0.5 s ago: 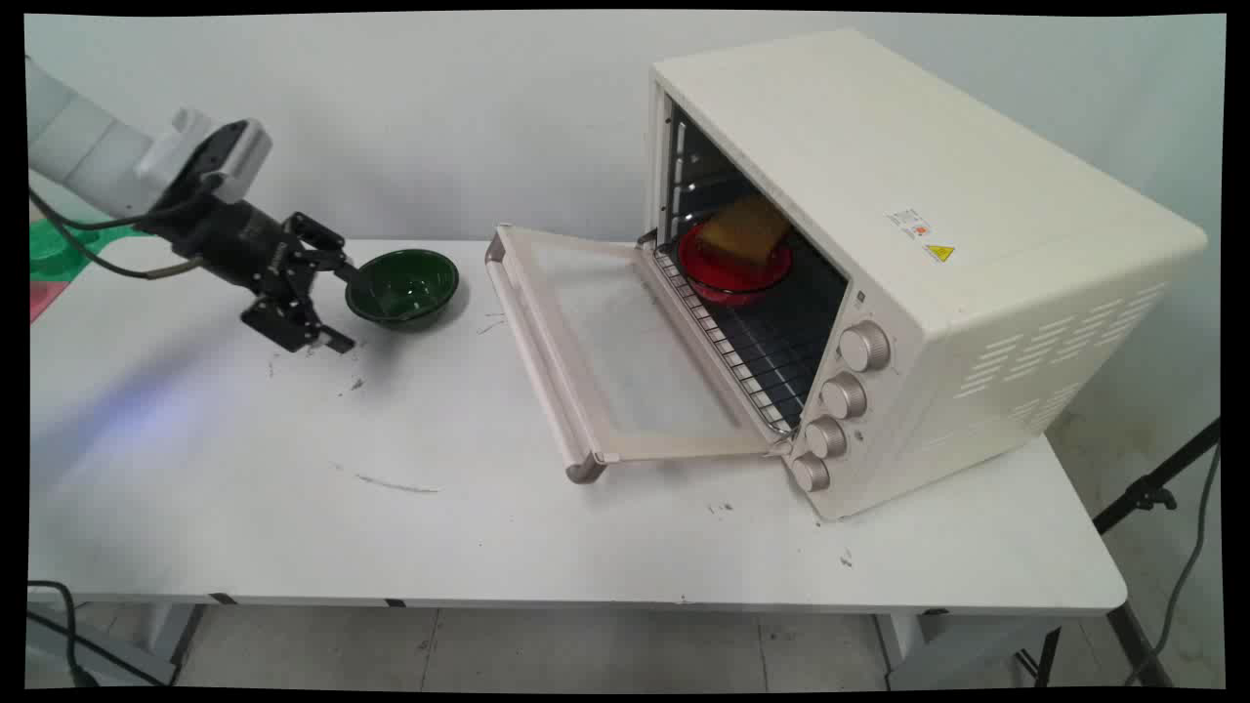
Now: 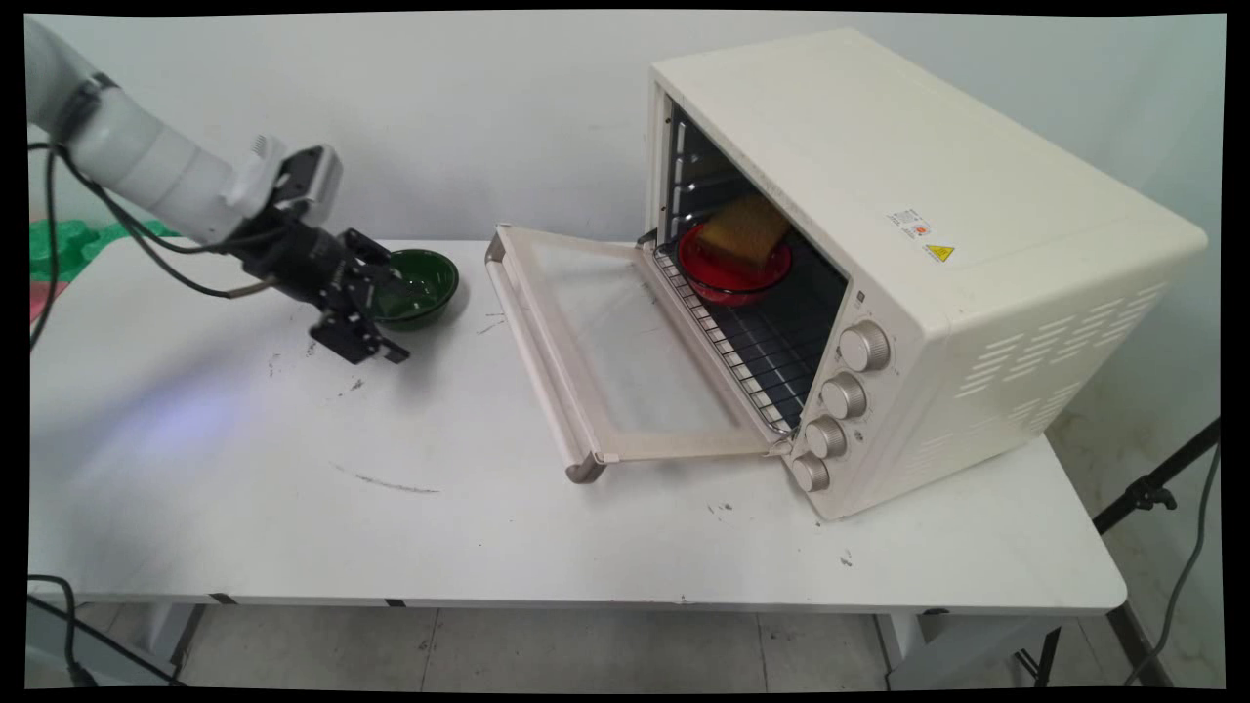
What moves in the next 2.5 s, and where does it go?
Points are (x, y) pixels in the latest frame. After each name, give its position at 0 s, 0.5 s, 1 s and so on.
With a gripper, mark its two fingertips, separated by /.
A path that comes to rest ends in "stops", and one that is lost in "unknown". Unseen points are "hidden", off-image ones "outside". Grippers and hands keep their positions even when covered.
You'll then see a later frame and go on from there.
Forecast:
glass oven door: (631, 346) (631, 346) (631, 345) (633, 343) (639, 327) (656, 303)
robot gripper: (406, 355)/(410, 287) (462, 354)/(453, 306) (515, 354)/(496, 324) (552, 359)/(536, 337) (574, 348)/(560, 329) (611, 322)/(598, 305)

